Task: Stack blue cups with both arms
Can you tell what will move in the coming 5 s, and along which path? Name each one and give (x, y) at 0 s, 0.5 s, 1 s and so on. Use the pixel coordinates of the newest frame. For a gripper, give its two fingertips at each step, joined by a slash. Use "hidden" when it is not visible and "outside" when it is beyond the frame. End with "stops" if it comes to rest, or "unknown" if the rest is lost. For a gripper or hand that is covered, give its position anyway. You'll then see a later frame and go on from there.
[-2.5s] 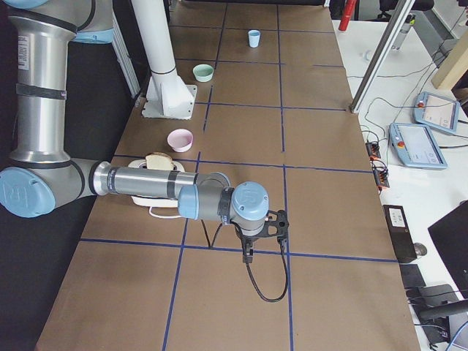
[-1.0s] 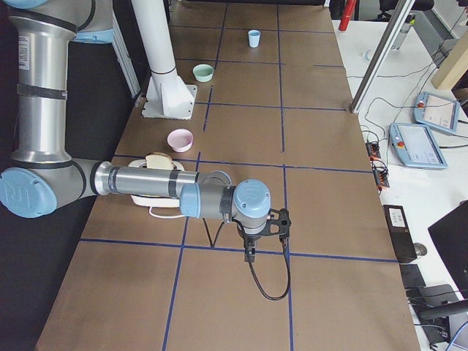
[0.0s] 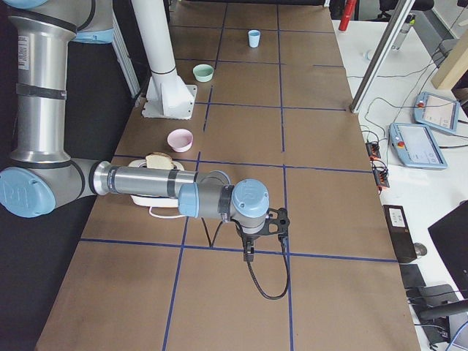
light blue cup: (254, 39) (254, 39) (254, 39) (254, 39) (253, 39) (252, 39) (252, 39) (250, 46) (249, 54) (248, 73) (247, 93)
robot's left gripper: outside (260, 12)/(261, 18) (257, 27)/(258, 32) (255, 30)/(256, 35) (253, 31)/(253, 36) (251, 35)/(252, 38) (251, 36)/(251, 36) (252, 32)/(252, 32) (246, 52)/(246, 52) (244, 83)/(244, 83) (245, 92)/(245, 92)

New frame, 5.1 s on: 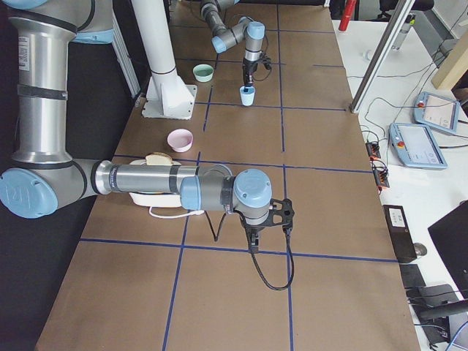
light blue cup: hidden hidden hidden hidden (249, 195) (249, 195) (249, 195) (249, 191) (250, 186) (253, 174) (262, 136)
robot's left gripper: (245, 92)/(245, 92) (243, 91)/(244, 94) (244, 83)/(248, 92) (246, 64)/(249, 72) (243, 39)/(244, 46) (240, 21)/(240, 29) (240, 18)/(240, 26) (240, 18)/(240, 25) (240, 18)/(240, 25) (241, 16)/(241, 24) (248, 11)/(247, 19)
robot's right gripper: (255, 219)/(254, 246) (256, 217)/(256, 244) (255, 218)/(254, 245) (256, 212)/(255, 238) (259, 193)/(257, 217) (254, 184)/(252, 205) (250, 190)/(248, 210) (247, 194)/(245, 212) (247, 200)/(247, 204) (252, 183)/(252, 184) (262, 141)/(262, 142)

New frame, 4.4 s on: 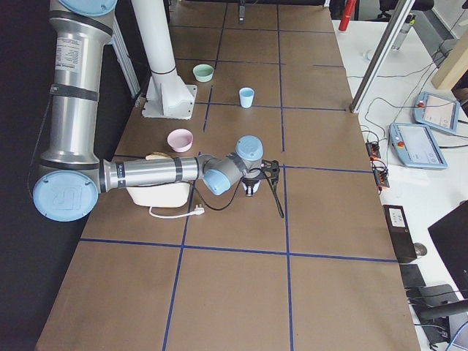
light blue cup: (251, 183) (261, 144) (261, 109) (255, 92) (249, 79) (248, 80) (248, 82) (247, 86) (247, 91) (246, 94) hidden
robot's left gripper: (240, 17)/(241, 25) (246, 12)/(245, 20) (258, 9)/(256, 18) (269, 4)/(267, 11) outside/(269, 7) stops
robot's right gripper: (250, 189)/(250, 190) (260, 152)/(260, 153) (260, 113)/(260, 114) (249, 89)/(249, 89) (246, 82)/(246, 83) (247, 86)/(247, 86) (247, 87)/(246, 88) (247, 83)/(245, 91) (251, 82)/(248, 95) (261, 104)/(261, 119) (267, 143)/(271, 160)

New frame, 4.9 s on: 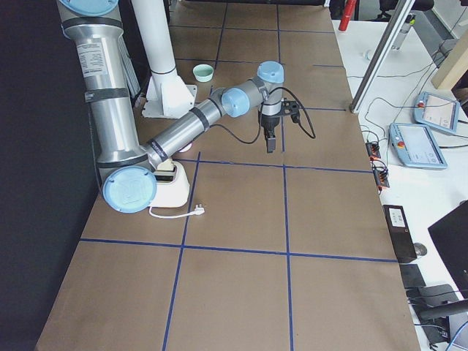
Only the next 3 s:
robot's left gripper: outside/(268, 5) outside outside stops
robot's right gripper: (266, 137)/(270, 153) (271, 187)/(276, 210) (270, 213)/(272, 239) (260, 235)/(260, 263) (259, 241)/(258, 269) (262, 239)/(260, 267) (262, 238)/(261, 266)

